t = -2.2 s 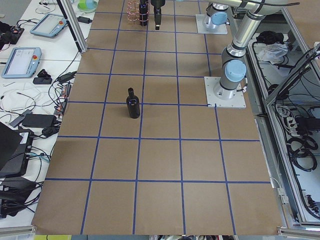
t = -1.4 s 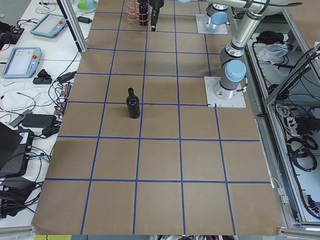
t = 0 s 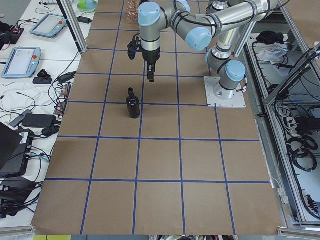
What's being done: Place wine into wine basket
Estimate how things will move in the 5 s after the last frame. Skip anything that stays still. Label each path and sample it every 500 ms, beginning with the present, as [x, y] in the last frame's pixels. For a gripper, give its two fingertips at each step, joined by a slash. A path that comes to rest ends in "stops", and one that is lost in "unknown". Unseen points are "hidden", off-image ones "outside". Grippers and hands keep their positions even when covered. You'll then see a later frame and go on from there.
dark wine bottle: [133, 104] [133, 104] [133, 104] [133, 104] [133, 104] [133, 104] [134, 103] [134, 102] [143, 81] [154, 57] [164, 47]
robot's left gripper: [152, 81]/[153, 70] [143, 96]/[145, 85] [137, 95]/[139, 84] [133, 98]/[136, 88] [134, 97]/[135, 90] [133, 97]/[135, 90] [130, 95]/[132, 89] [131, 93]/[133, 89] [142, 71]/[142, 67] [155, 40]/[154, 36] [167, 33]/[166, 30]

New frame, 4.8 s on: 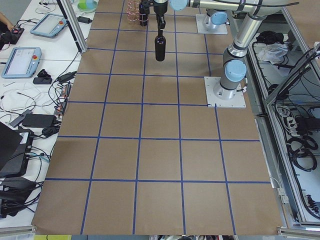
dark wine bottle: [160, 47] [169, 48] [170, 50] stops
robot's left gripper: [161, 33]/[160, 30] [171, 35]/[169, 32] [171, 37]/[169, 34] [171, 39]/[169, 36] [170, 39]/[168, 36] [170, 40]/[168, 36] [166, 33]/[162, 25] [159, 35]/[159, 26] [158, 35]/[159, 25] [153, 33]/[155, 23] [155, 35]/[157, 26]
robot's right gripper: outside outside outside outside outside outside outside outside outside [158, 11]/[156, 3] [164, 27]/[164, 19]

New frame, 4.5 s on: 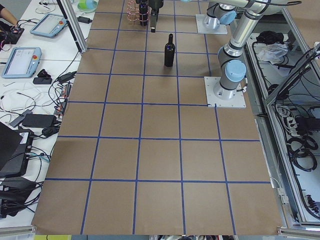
dark wine bottle: [170, 52] [170, 52] [170, 52] [170, 52] [170, 52] [170, 52] [170, 52] [168, 51] [166, 50] [163, 47] [154, 25]
robot's left gripper: [153, 32]/[155, 22] [155, 35]/[157, 26] [154, 36]/[157, 27] [152, 39]/[156, 29] [152, 41]/[155, 31] [153, 41]/[156, 30] [154, 41]/[157, 30] stops
robot's right gripper: [157, 10]/[156, 3] [164, 26]/[163, 18] [167, 36]/[167, 28] [168, 41]/[168, 32] [169, 43]/[169, 35] [169, 45]/[170, 37] [170, 45]/[170, 39] [170, 45]/[171, 39] [170, 44]/[171, 42] [163, 37]/[164, 34] [153, 13]/[153, 10]

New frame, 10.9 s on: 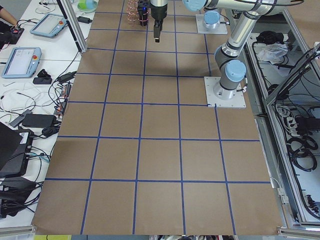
robot's left gripper: [158, 42]/[160, 31] [158, 43]/[161, 32] [158, 43]/[161, 32] [159, 43]/[161, 32] [159, 43]/[161, 32] [159, 43]/[161, 32] [159, 43]/[161, 32] [159, 43]/[161, 32] [159, 43]/[161, 32] [159, 40]/[158, 30] [148, 33]/[148, 23]

